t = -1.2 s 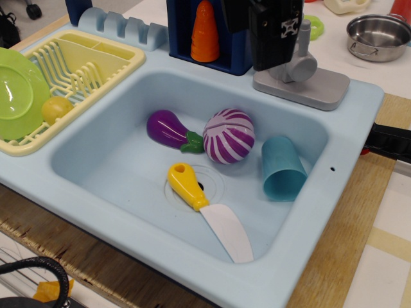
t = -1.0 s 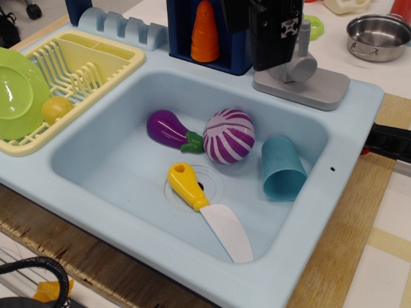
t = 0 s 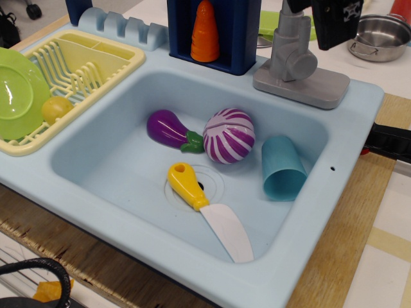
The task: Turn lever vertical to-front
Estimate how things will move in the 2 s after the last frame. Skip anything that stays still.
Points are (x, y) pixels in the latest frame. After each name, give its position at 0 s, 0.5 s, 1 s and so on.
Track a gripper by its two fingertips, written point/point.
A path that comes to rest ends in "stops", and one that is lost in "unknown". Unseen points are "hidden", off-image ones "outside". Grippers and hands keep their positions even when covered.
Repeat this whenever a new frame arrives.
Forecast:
grey faucet lever: (302, 56) (302, 56) (302, 56) (299, 59) (294, 65)
black robot gripper: (324, 49)/(295, 13) (320, 45)/(298, 20) (310, 41)/(295, 22) (293, 49)/(279, 32) (261, 69)/(248, 53)

